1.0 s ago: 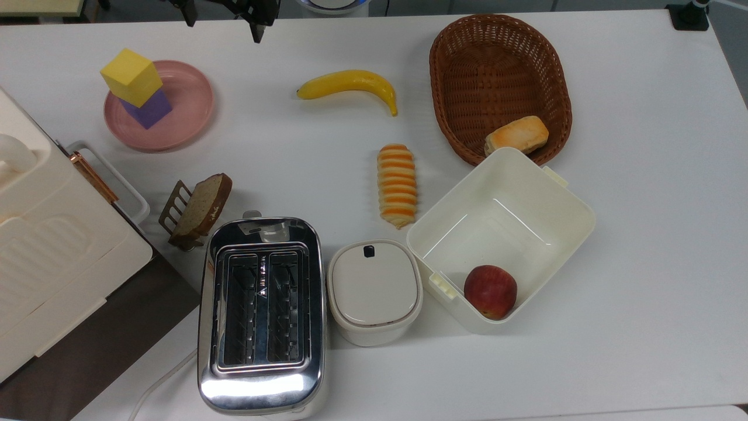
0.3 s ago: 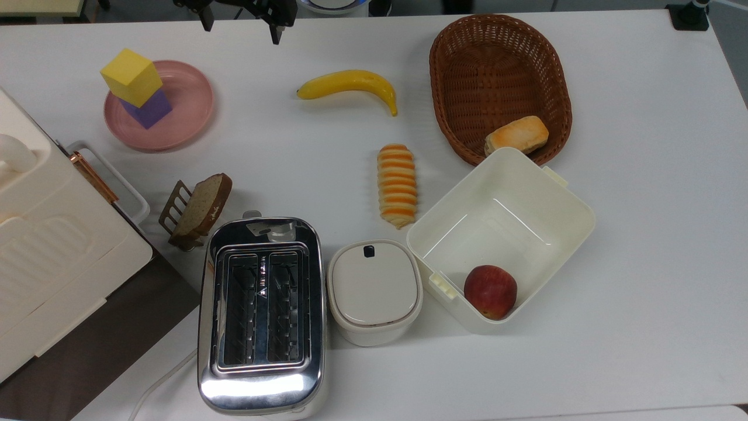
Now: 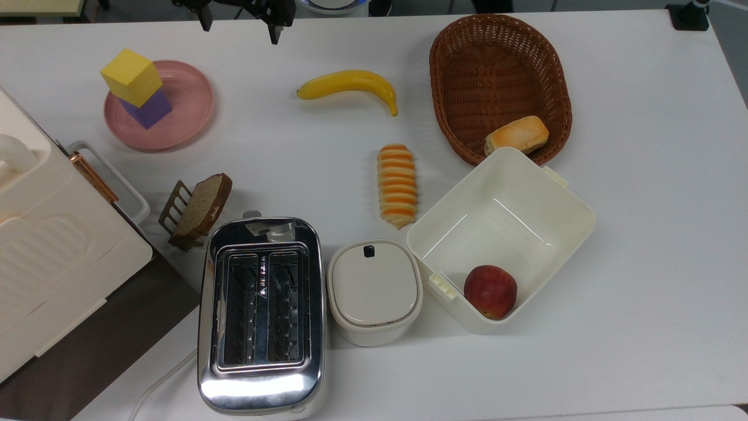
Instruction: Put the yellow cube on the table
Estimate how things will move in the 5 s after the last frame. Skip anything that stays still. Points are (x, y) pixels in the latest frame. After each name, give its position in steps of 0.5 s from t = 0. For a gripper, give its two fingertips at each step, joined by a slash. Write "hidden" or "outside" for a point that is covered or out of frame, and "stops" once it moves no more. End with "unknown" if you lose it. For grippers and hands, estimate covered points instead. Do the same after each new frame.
yellow cube: (132, 77) (132, 77) (132, 77) (132, 77) (132, 77) (132, 77) (132, 77) (132, 77) (132, 78) (131, 80) (148, 79)
gripper: (212, 27)/(274, 39) (169, 5)/(221, 30) (108, 12)/(151, 43) (91, 19)/(135, 50) (91, 33)/(139, 56) (98, 49)/(145, 71) (104, 60)/(150, 81) (107, 65)/(152, 86) (108, 66)/(150, 85) (117, 72)/(143, 84) (120, 64)/(148, 76)

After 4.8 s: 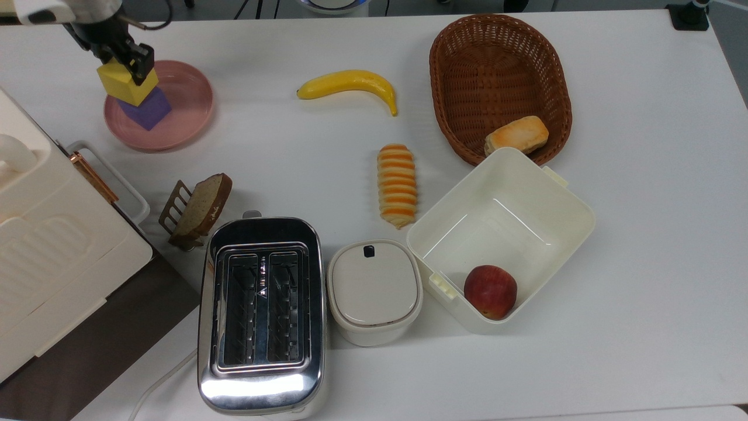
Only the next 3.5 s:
yellow cube: (127, 77) (194, 83) (271, 86) (317, 113) (328, 131) stops
gripper: (113, 68)/(139, 80) (180, 75)/(209, 86) (276, 78)/(306, 88) (285, 77)/(326, 89) (285, 74)/(337, 88) (262, 57)/(319, 74) (234, 26)/(298, 35) (233, 2)/(299, 7)

